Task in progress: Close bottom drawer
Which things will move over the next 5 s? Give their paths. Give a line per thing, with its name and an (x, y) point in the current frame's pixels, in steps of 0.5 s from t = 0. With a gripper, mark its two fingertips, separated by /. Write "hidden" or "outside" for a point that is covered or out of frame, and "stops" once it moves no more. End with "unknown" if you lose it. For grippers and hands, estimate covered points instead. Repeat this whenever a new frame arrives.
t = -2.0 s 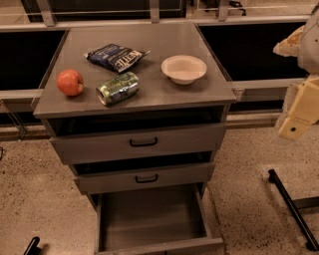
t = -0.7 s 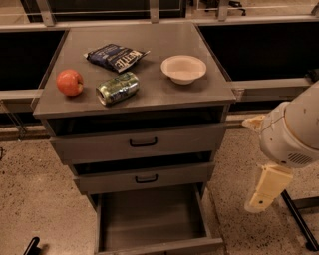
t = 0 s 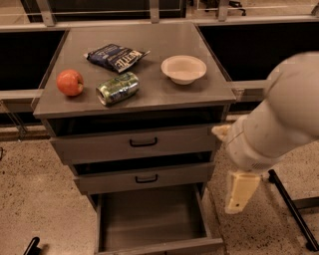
robot gripper: (212, 130)/(232, 211) (197, 157)/(221, 229) (194, 170)/(220, 236) (198, 177)/(225, 239) (204, 192)/(232, 250) (204, 193)/(233, 249) (203, 196)/(230, 251) (199, 206)/(219, 253) (195, 217)/(209, 253) (191, 229)/(199, 251) (189, 240)/(193, 252)

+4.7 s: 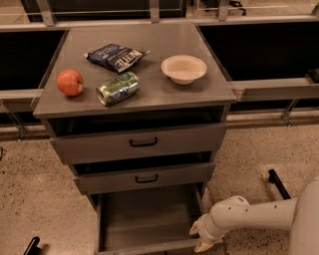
grey drawer with black handle: (153, 222) (153, 222) (153, 222) (153, 222) (153, 222) (153, 222) (153, 221) (152, 214) (150, 207) stops
robot gripper: (190, 233)/(195, 251) (188, 243)/(191, 252) (187, 248)/(189, 253) (186, 249)/(188, 253) (185, 250)/(187, 253) (185, 251)/(187, 253) (184, 250)/(187, 253) (183, 240)/(189, 253) (182, 232)/(190, 253) (180, 237)/(186, 253) (180, 240)/(183, 250)

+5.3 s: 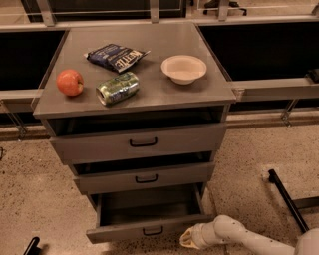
grey drawer with black handle: (150, 207) (150, 207) (149, 202) (148, 194) (148, 192) stops
robot gripper: (180, 241)/(181, 244) (177, 236)/(178, 239) (177, 227)/(179, 243) (179, 216)/(181, 252) (179, 212)/(181, 253) (178, 211)/(180, 251) (175, 209)/(177, 241) (177, 205)/(180, 242) (174, 208)/(177, 235) (173, 209)/(175, 227) (173, 202)/(176, 230)

